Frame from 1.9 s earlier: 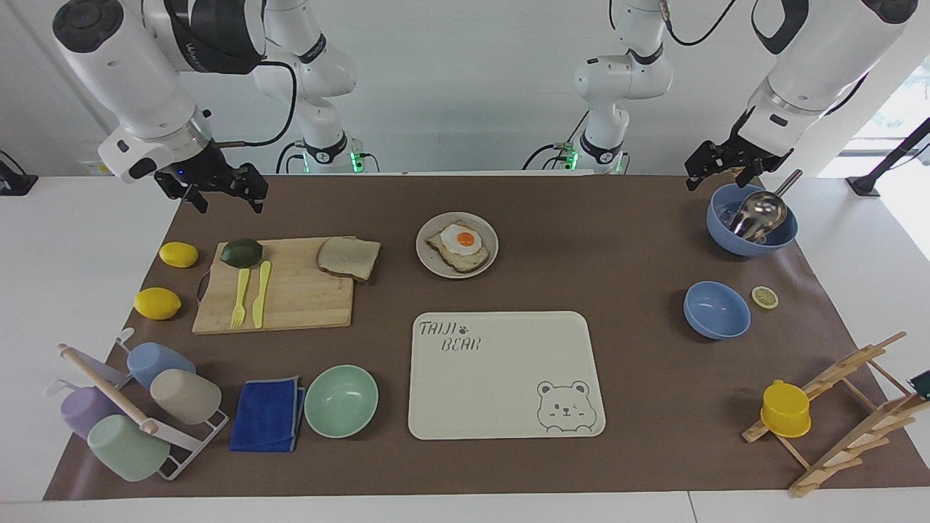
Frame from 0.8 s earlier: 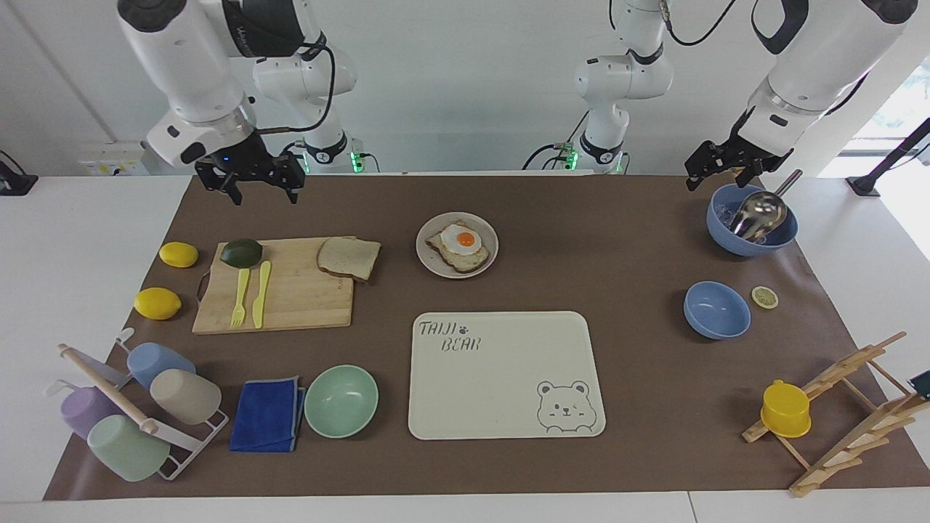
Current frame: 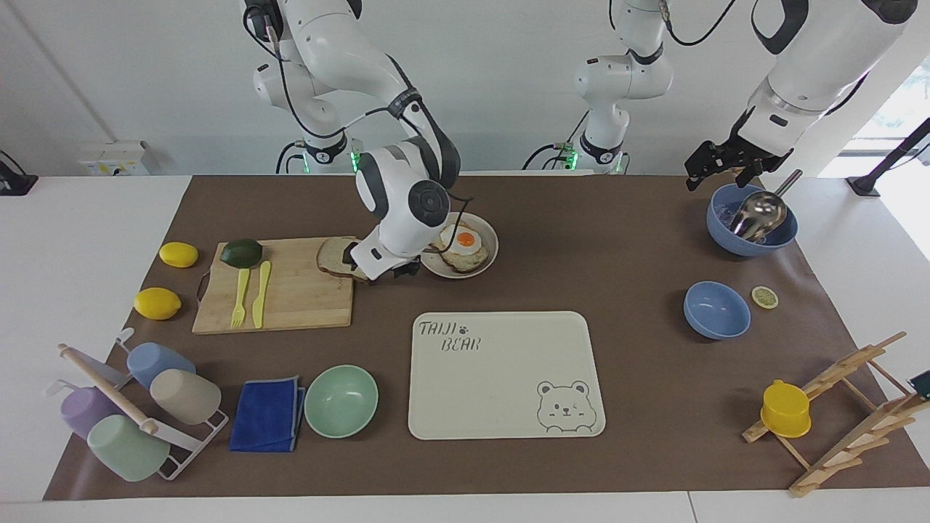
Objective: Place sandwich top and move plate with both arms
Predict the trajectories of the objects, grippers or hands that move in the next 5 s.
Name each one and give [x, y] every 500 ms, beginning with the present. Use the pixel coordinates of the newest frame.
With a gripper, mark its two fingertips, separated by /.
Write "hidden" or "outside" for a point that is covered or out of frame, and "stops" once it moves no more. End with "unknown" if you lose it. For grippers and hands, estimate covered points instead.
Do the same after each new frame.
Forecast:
plain bread slice: [349, 259] [349, 259] [349, 259] [354, 255] [400, 238] [455, 225] [454, 238] [453, 246] stops
robot's left gripper: [693, 186]/[740, 183] [693, 186]/[740, 183] [693, 186]/[740, 183] [693, 186]/[740, 183] [693, 186]/[740, 183] [693, 186]/[740, 183] [693, 186]/[739, 183] [694, 186]/[740, 183] [646, 189]/[687, 187] [550, 206]/[584, 208] [491, 225]/[520, 228]
robot's right gripper: [352, 271]/[390, 278] [343, 266]/[379, 272] [342, 262]/[375, 267] [358, 260]/[368, 261] [420, 230]/[424, 230] [470, 223]/[473, 223] [472, 235]/[475, 235] [448, 251]/[481, 252] [306, 236]/[355, 243] [193, 204]/[248, 204] [188, 194]/[241, 193]

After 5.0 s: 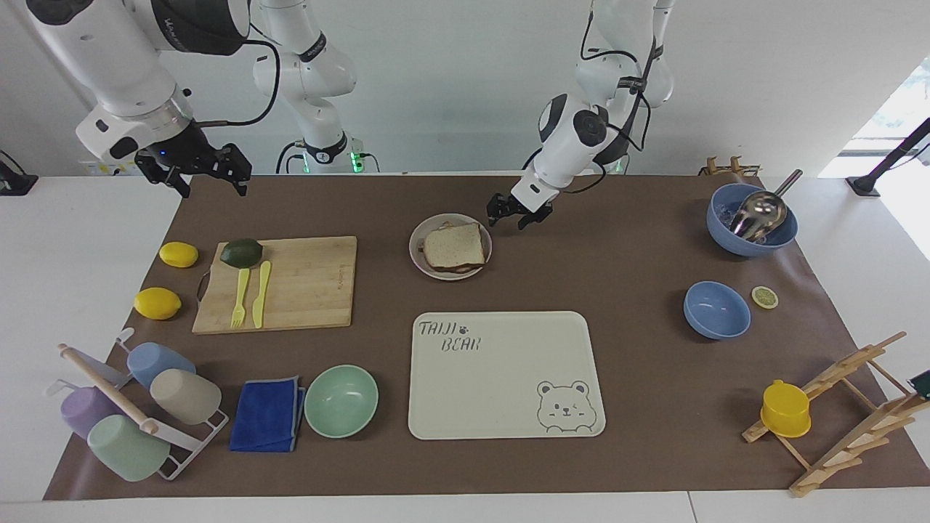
plain bread slice: [453, 247] [453, 247] [453, 247] [453, 247] [455, 250] [476, 262] [517, 301] [520, 353] [516, 360] stops
round beige plate: [450, 247] [450, 247] [450, 247] [450, 247] [452, 249] [471, 259] [510, 295] [514, 344] [511, 352] stops
bread slice with fried egg: [452, 248] [452, 248] [452, 248] [452, 248] [453, 251] [473, 260] [511, 296] [514, 347] [512, 355] stops
robot's left gripper: [491, 225]/[519, 229] [483, 234]/[503, 235] [482, 241]/[498, 242] [483, 243]/[494, 243] [485, 243]/[486, 243] [510, 250]/[511, 250] [555, 286]/[556, 286] [554, 337]/[555, 337] [551, 343]/[552, 343] [566, 344]/[581, 341] [667, 295]/[702, 287]

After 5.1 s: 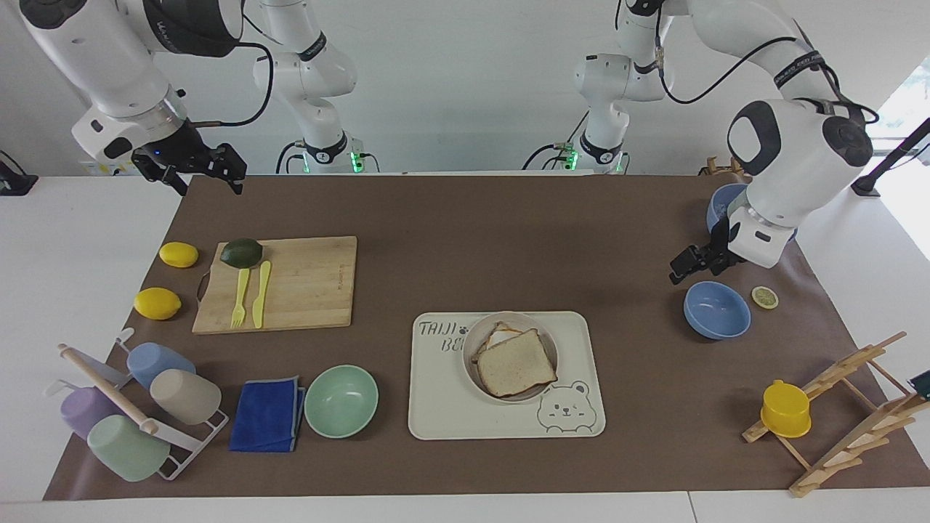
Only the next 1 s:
robot's left gripper: [676, 282]/[713, 273] [713, 206]/[758, 201] [702, 191]/[750, 189]

